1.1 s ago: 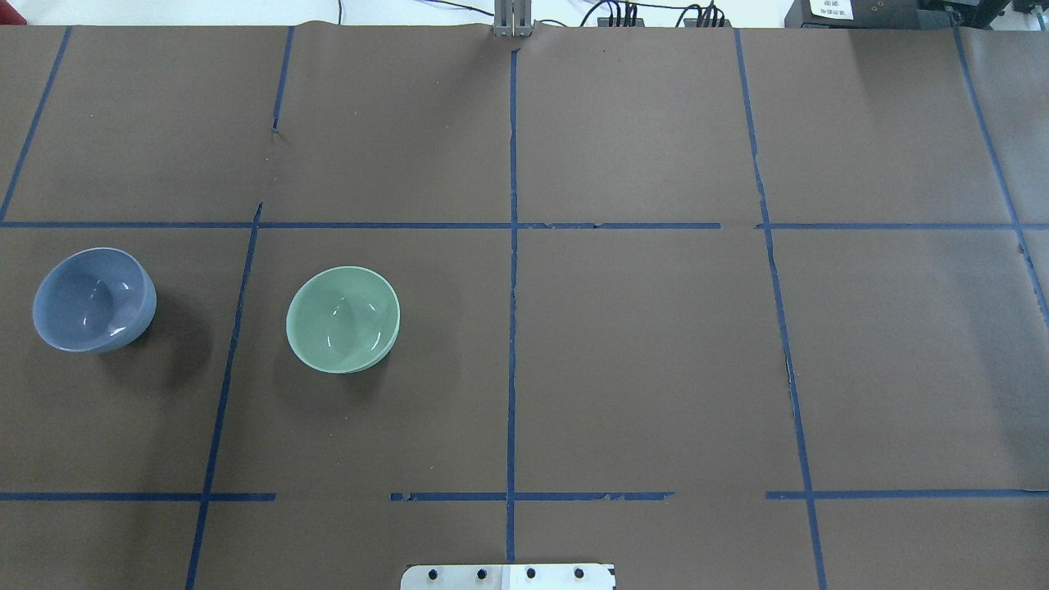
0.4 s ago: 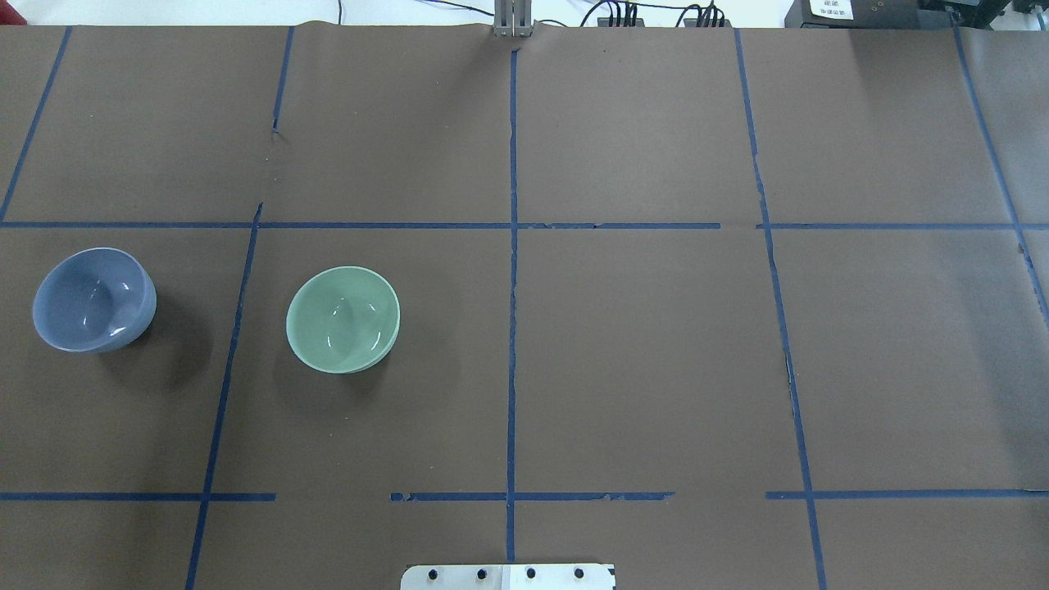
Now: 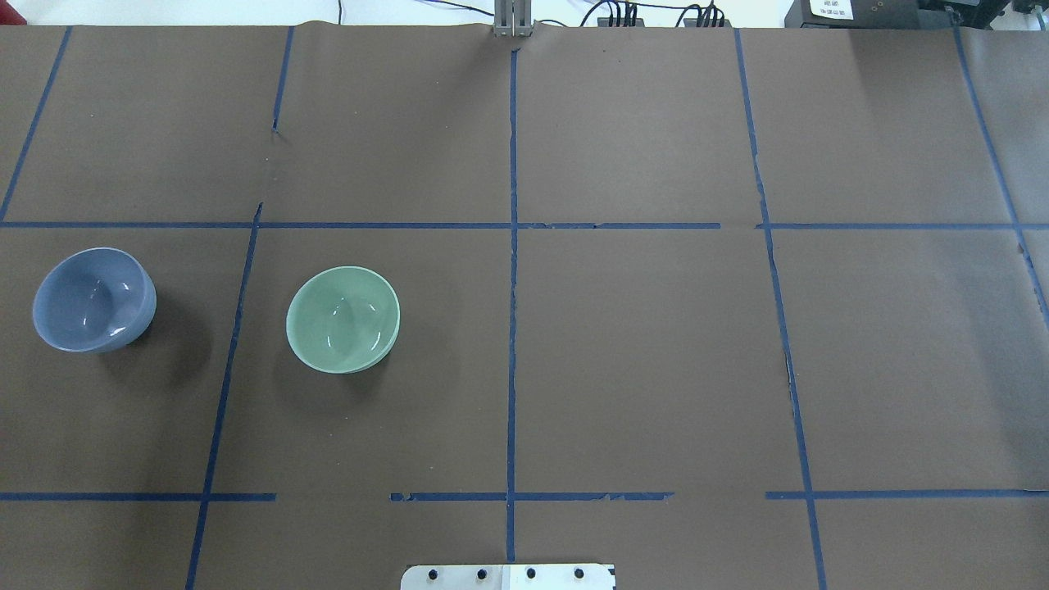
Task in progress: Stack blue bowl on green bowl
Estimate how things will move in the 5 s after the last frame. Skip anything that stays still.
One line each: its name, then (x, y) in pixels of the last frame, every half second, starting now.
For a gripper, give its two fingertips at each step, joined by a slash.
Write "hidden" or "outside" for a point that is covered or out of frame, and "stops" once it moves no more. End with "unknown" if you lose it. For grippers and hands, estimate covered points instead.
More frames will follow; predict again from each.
blue bowl: (95, 300) (95, 300) (95, 300) (93, 302) (109, 295) (148, 277) (215, 269) (319, 283) (342, 291) (342, 301) (341, 310)
robot's left gripper: outside outside outside/(42, 295) (21, 302)/(60, 300) (44, 299)/(46, 299) (53, 283)/(56, 282) (159, 284)/(162, 283) (281, 308)/(284, 307) (284, 313)/(287, 312) (277, 320)/(279, 319) (281, 324)/(284, 323)

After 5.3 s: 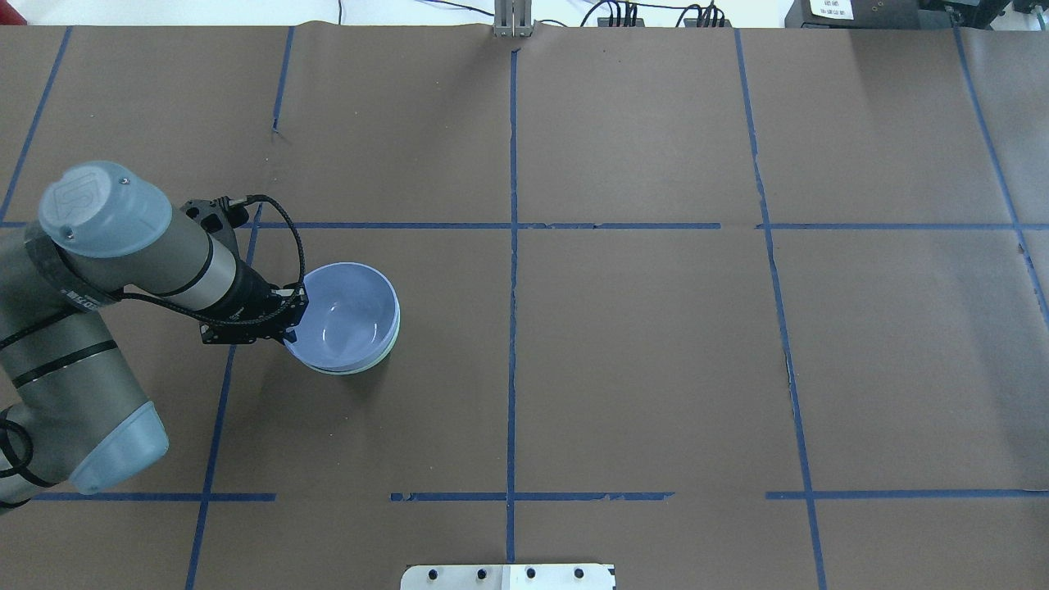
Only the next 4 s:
robot's left gripper: (286, 334)/(288, 333) (277, 339)/(299, 331) (219, 328)/(284, 307) (33, 257)/(104, 257) outside outside outside outside outside

